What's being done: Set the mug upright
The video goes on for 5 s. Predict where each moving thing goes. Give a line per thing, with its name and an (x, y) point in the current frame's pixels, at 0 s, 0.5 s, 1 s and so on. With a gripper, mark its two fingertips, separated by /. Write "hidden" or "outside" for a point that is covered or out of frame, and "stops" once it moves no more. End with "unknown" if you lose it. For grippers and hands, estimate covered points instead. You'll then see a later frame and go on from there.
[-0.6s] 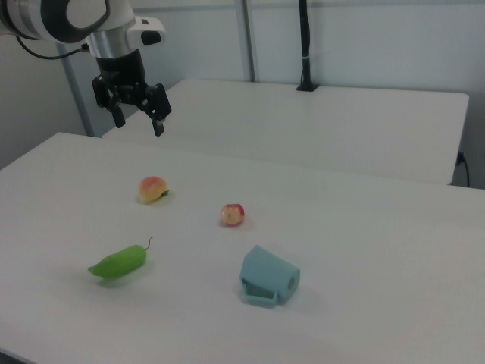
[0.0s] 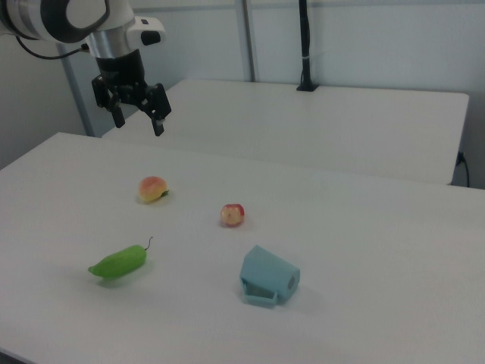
light blue hexagonal mug: (269, 276) (269, 276) (269, 276) (269, 276) (269, 276) (269, 275) (268, 274) (266, 271) (254, 260) (234, 256) (211, 254)
gripper: (159, 134)/(124, 127) (159, 134)/(124, 127) (163, 136)/(127, 130) (193, 161)/(161, 160) (229, 210)/(201, 215) (259, 239)/(233, 245) (272, 258)/(247, 265) (271, 261)/(262, 264) (267, 257)/(265, 257) (229, 242)/(226, 242) (201, 252)/(197, 252)

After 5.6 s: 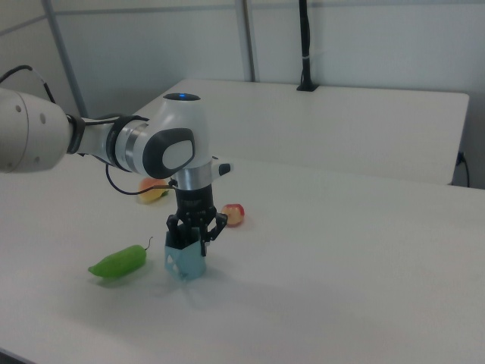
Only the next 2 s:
gripper: (204, 255)/(200, 255) (219, 233)/(192, 234) (188, 154)/(153, 149) (128, 128)/(100, 117) (121, 123)/(90, 113)

